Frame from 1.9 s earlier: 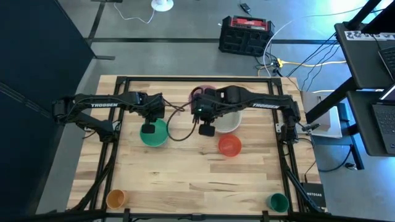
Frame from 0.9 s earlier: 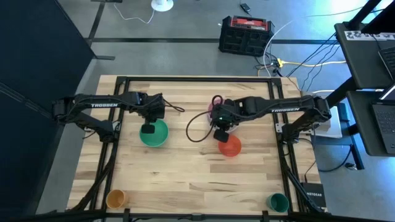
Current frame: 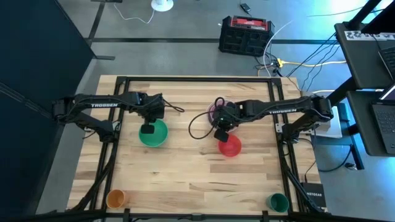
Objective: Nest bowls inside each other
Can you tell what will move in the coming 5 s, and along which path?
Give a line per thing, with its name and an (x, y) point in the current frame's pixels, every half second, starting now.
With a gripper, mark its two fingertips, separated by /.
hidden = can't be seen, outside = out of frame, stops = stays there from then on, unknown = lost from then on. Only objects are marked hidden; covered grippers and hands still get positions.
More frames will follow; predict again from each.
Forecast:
robot's right gripper: (218, 127)/(218, 127) (218, 126)/(218, 126) (218, 124)/(218, 124) (217, 124)/(217, 124) (214, 122)/(216, 118) (212, 113)/(215, 108) stops

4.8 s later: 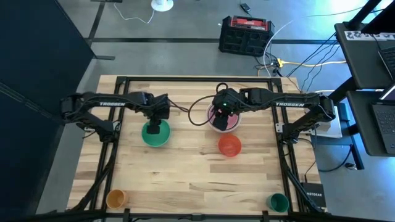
green bowl: (156, 133) (156, 133) (160, 131) (178, 119) (195, 104) (205, 104) (214, 106) (220, 111) (221, 112) stops
robot's left gripper: (161, 119)/(160, 121) (160, 120)/(160, 121) (163, 118)/(163, 118) (175, 104)/(175, 104) (187, 98)/(187, 98) (197, 106)/(197, 106) (203, 104)/(203, 104) (208, 108)/(208, 108) (211, 107)/(211, 107) stops
robot's right gripper: (215, 115)/(217, 109) (215, 115)/(217, 109) (220, 110)/(223, 104) (240, 100)/(243, 94) (257, 102)/(261, 97) (267, 101)/(272, 97) (268, 101)/(273, 97) (268, 103)/(272, 98) (266, 103)/(271, 98) stops

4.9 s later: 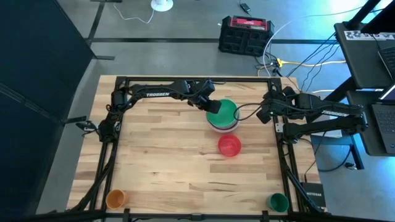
robot's left gripper: (212, 109)/(212, 109) (211, 109)/(213, 110) (211, 107)/(216, 110) (203, 104)/(207, 108) (193, 96)/(197, 102) (188, 98)/(190, 106) (184, 100)/(186, 107) stops
robot's right gripper: (265, 104)/(269, 99) (264, 105)/(269, 101) (259, 111)/(263, 106) (249, 124)/(252, 120) (242, 136)/(245, 132) (239, 140)/(241, 135) (237, 142)/(240, 137) (235, 137)/(240, 133) (236, 138)/(241, 135) (236, 143)/(241, 140) (237, 144)/(241, 141)

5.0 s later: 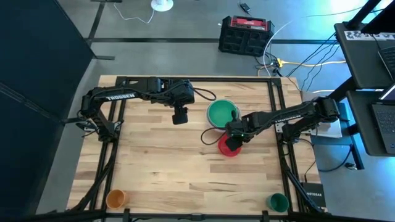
red bowl: (230, 146) (230, 146) (230, 146) (230, 149) (229, 151) (224, 142) (223, 128) (224, 116) stops
robot's right gripper: (237, 144)/(241, 141) (237, 145)/(241, 142) (237, 146)/(242, 143) (238, 145)/(239, 145) (238, 146)/(238, 146) (233, 135)/(233, 135) (233, 107)/(233, 107) (234, 106)/(234, 106) (234, 111)/(234, 111) (232, 109)/(232, 109) (230, 109)/(232, 108)

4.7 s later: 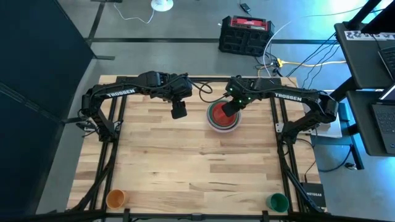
robot's left gripper: (182, 95)/(183, 103) (182, 95)/(183, 103) (182, 95)/(183, 103) (182, 99)/(184, 106) (186, 108)/(187, 116) (186, 130)/(187, 139) (182, 141)/(182, 150) (181, 142)/(182, 151) stops
robot's right gripper: (232, 109)/(232, 109) (229, 112)/(231, 110) (226, 119)/(228, 116) (235, 145)/(238, 141) (262, 174)/(264, 170) (277, 193)/(277, 188) (281, 198)/(280, 193) (280, 196)/(279, 191) (281, 197)/(280, 192) (277, 196)/(277, 191) (275, 195)/(274, 190)

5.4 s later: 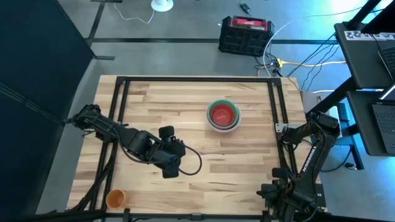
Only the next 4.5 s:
dark green cup: (278, 202) (277, 202) (276, 202) (257, 192) (238, 182) (219, 171) (198, 143) (183, 121) (191, 122) (199, 123)
robot's left gripper: (180, 145)/(181, 155) (180, 146)/(181, 155) (180, 146)/(181, 155) (180, 146)/(181, 155) (178, 144)/(178, 153) (169, 134)/(170, 143) (150, 103)/(151, 112) (139, 92)/(141, 102) (139, 91)/(141, 100) (139, 89)/(141, 98)
robot's right gripper: (275, 195)/(274, 190) (276, 198)/(276, 193) (275, 198)/(275, 194) (274, 195)/(274, 195) (265, 193)/(265, 193) (229, 166)/(229, 166) (205, 134)/(205, 134) (190, 115)/(190, 115) (196, 112)/(197, 112) (205, 121)/(205, 121)

